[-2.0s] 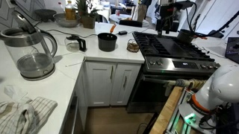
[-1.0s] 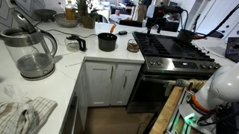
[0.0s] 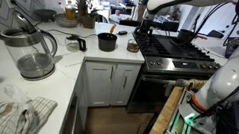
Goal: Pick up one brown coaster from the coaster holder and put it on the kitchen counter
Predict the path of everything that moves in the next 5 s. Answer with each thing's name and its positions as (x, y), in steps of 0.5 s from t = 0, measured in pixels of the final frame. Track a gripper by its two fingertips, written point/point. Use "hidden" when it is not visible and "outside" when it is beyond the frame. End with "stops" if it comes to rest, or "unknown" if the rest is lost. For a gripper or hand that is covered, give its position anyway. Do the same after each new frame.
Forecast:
gripper: (145, 40)/(136, 39) (145, 41)/(136, 40) (143, 42)/(134, 41) (140, 46)/(132, 44) (140, 47)/(132, 46) (138, 47)/(130, 45) (137, 47)/(129, 44) (137, 46)/(129, 43) (137, 46)/(129, 43) (136, 47)/(128, 44) (136, 47)/(128, 45)

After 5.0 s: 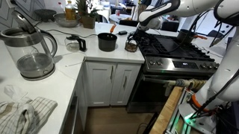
brown round coaster: (131, 45) (131, 45) (131, 45) (131, 45) (130, 43) (128, 41) (127, 40) (127, 40) (126, 40) (131, 36) (137, 32)
gripper: (136, 47)/(128, 45) (136, 47)/(128, 45) (136, 47)/(128, 44) (136, 47)/(128, 44) (135, 44)/(127, 41) (132, 40)/(125, 35) (129, 39)/(122, 33) (127, 42)/(122, 38) (127, 42)/(125, 41) (130, 39)/(129, 39) (139, 32)/(138, 31)

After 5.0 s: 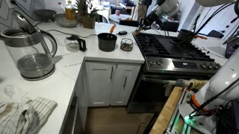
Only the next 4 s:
brown round coaster: (137, 32) (138, 31) (136, 31) (129, 33) (124, 34) (123, 36) (123, 38) stops
gripper: (139, 32)/(138, 31) (140, 31)/(139, 30) (137, 32)/(136, 31) (131, 33)/(130, 32) (125, 35)/(125, 34) (123, 38)/(123, 37) (125, 40)/(122, 35) (129, 40)/(124, 34) (133, 36)/(127, 31)

